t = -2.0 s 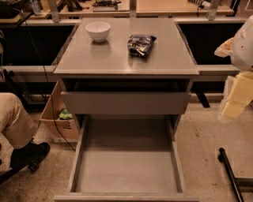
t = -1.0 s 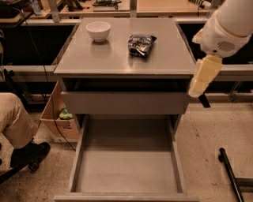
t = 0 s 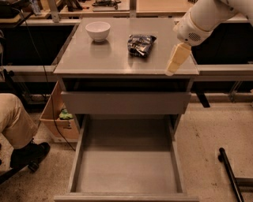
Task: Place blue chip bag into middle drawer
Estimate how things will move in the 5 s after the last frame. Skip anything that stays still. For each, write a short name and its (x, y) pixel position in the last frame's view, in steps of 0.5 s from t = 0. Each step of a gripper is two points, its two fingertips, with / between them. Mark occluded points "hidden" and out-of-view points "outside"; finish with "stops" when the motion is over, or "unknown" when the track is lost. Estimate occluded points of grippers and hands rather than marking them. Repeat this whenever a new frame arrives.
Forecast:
blue chip bag: (141, 45) (141, 45) (141, 45) (141, 45) (141, 45) (137, 45) (133, 45) (136, 44) (142, 42) (145, 45) (149, 48)
robot gripper with yellow fingers: (168, 74)/(174, 29) (162, 67)/(173, 25) (152, 64)/(165, 26) (141, 62)/(153, 31) (130, 60)/(142, 35) (131, 54)/(139, 38) (132, 49)/(137, 41) (138, 43)/(141, 38) (146, 41)/(147, 36) (151, 43)/(152, 37) (156, 45)/(157, 39)

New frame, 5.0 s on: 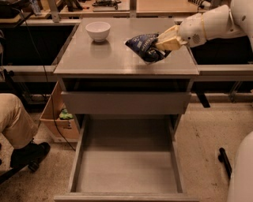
blue chip bag: (149, 48) (152, 62) (155, 85) (158, 104) (161, 123) (162, 137) (162, 150) (158, 155) (152, 159) (147, 158) (142, 157)
robot gripper with yellow fingers: (156, 45)/(157, 39) (161, 60)/(162, 54) (166, 82)/(166, 76) (169, 102)/(168, 95) (171, 122)/(170, 115) (171, 136)/(170, 130) (170, 151)/(169, 145) (165, 156)/(165, 151) (157, 160)/(158, 155) (150, 165)/(152, 151) (144, 169)/(146, 148)

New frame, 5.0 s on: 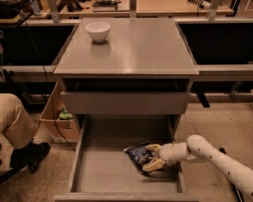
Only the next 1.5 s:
robot gripper with yellow fingers: (144, 169)/(146, 148) (156, 172)/(156, 139) (171, 171)/(167, 132) (181, 169)/(176, 128)

